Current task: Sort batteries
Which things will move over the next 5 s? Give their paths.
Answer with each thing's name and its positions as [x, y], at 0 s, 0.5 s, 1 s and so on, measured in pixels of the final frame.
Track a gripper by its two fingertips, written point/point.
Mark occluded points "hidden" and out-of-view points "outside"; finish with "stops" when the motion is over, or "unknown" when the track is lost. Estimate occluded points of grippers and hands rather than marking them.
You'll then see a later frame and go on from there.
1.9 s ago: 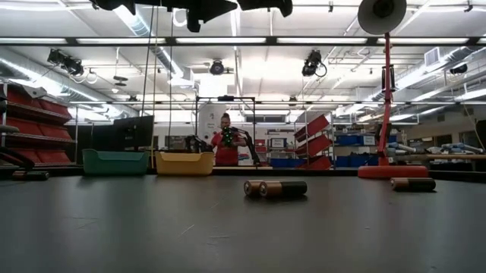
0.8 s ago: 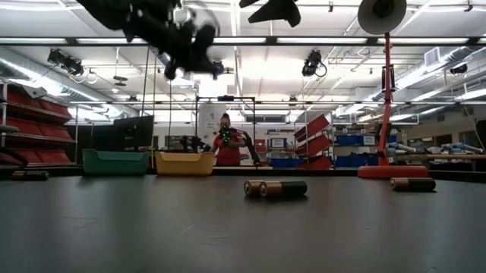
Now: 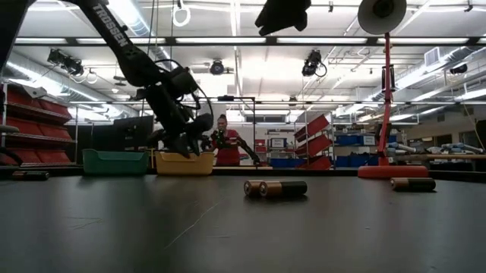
left gripper: [188, 158]/[199, 155] [170, 97]/[175, 89] [26, 99]/[33, 95] [0, 88]/[2, 80] outside outside outside outside outside [27, 139]/[33, 134] [22, 161]/[48, 147]
right gripper: [260, 34]/[255, 25] [264, 46]/[259, 38] [253, 58]/[246, 49] [254, 60]/[247, 49] [259, 54]/[255, 42] [256, 38]/[252, 23] [254, 29]/[250, 12] [256, 33]/[251, 17] [259, 39]/[254, 24] [251, 27]/[250, 8] [254, 30]/[251, 14]

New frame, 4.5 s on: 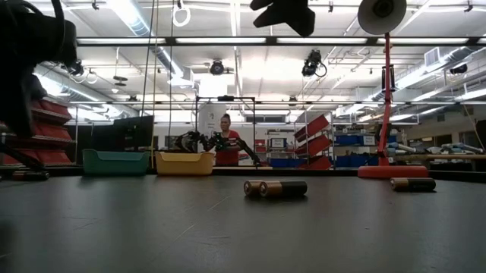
small silver battery: hidden [41, 187] [117, 187] [182, 186] [232, 184] [266, 184] [275, 184] [273, 184] [273, 184] [273, 184] [272, 163]
left gripper: [27, 139]/[33, 134] [22, 161]/[48, 147] [104, 146]/[126, 130] [140, 138]/[160, 121] [144, 135]/[164, 117] [146, 134]/[166, 115] [145, 134]/[165, 116] [145, 134]/[165, 116] [144, 135]/[164, 117] [143, 136]/[163, 118] [155, 123]/[173, 100]
right gripper: [251, 27]/[250, 8] [254, 30]/[251, 14] [276, 92]/[273, 85] [284, 138]/[280, 135] [282, 162]/[278, 159] [285, 177]/[281, 173] [288, 178]/[284, 173] [279, 166]/[274, 162] [273, 175]/[268, 170] [266, 184]/[262, 179] [270, 165]/[267, 160]

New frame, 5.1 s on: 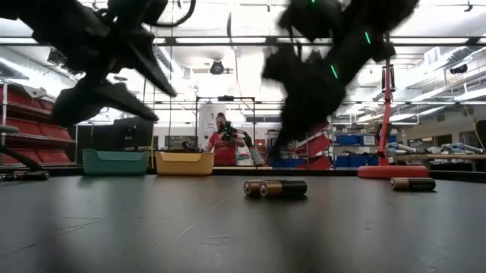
small silver battery: [272, 158] [225, 48] [219, 14] [219, 13] [218, 12] [185, 43] [143, 82] [101, 121] hidden hidden hidden
left gripper: [158, 120]/[176, 96] [203, 48]/[214, 21] [209, 30]/[219, 2] [213, 22]/[219, 5] [216, 15]/[219, 8] [184, 45]/[186, 41] [142, 85]/[145, 82] [99, 124]/[103, 122] [99, 145]/[106, 145] [121, 133]/[128, 132] [77, 124]/[83, 122]
right gripper: [272, 159]/[268, 155] [227, 52]/[222, 46] [223, 20]/[219, 13] [216, 15]/[212, 8] [208, 10]/[205, 4] [212, 14]/[207, 5] [219, 19]/[212, 8] [226, 25]/[217, 11] [229, 23]/[221, 8] [243, 20]/[237, 6] [245, 11]/[241, 3]

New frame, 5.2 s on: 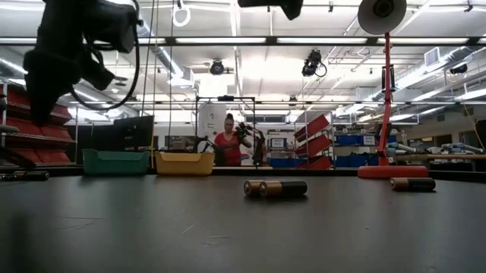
left gripper: [38, 127]/[43, 124] [32, 106]/[38, 104] [75, 93]/[81, 90] [110, 94]/[115, 91] [85, 102]/[90, 99] [37, 108]/[44, 106] [5, 127]/[9, 124] outside outside outside outside
right gripper: [240, 6]/[237, 1] [244, 21]/[243, 8] [250, 56]/[246, 49] [264, 79]/[260, 75] [262, 81]/[259, 76] [250, 76]/[248, 70] [234, 40]/[232, 33] [234, 19]/[231, 12] stops

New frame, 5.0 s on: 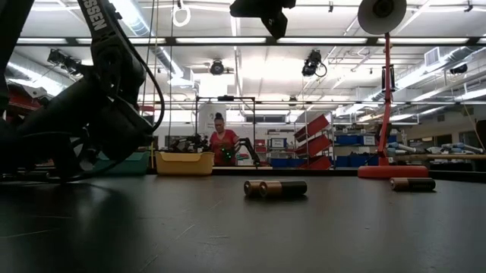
small silver battery: hidden [15, 177] [107, 156] [122, 143] [112, 144] hidden hidden hidden hidden hidden hidden
black and copper battery: [31, 176] [31, 176] [31, 176] [31, 176] [31, 176] [31, 176] [31, 176] [31, 176] [31, 176] [53, 175] [96, 174]
left gripper: outside [16, 179]/[19, 174] [112, 158]/[116, 154] [124, 146]/[129, 143] [116, 137]/[123, 136] [98, 125]/[104, 124] [47, 141]/[54, 139] [29, 158]/[38, 156] [31, 174]/[41, 170] [47, 182]/[56, 176] [102, 174]/[109, 170]
right gripper: [232, 16]/[229, 9] [233, 20]/[230, 13] [233, 18]/[230, 11] [232, 17]/[230, 10] [233, 20]/[230, 13] [232, 20]/[229, 13] outside outside outside outside [228, 2]/[226, 0]

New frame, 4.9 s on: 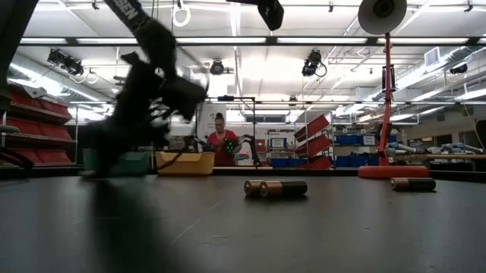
left gripper: [96, 178]/[103, 174] [125, 158]/[132, 155] [153, 138]/[160, 137] [180, 113]/[187, 112] [156, 86]/[163, 82] [101, 84]/[106, 82] outside outside outside outside outside
right gripper: [228, 1]/[226, 0] [228, 5]/[226, 1] [228, 9]/[226, 3] [229, 10]/[227, 3] [248, 3]/[246, 0] [273, 4]/[271, 0] outside outside outside outside outside

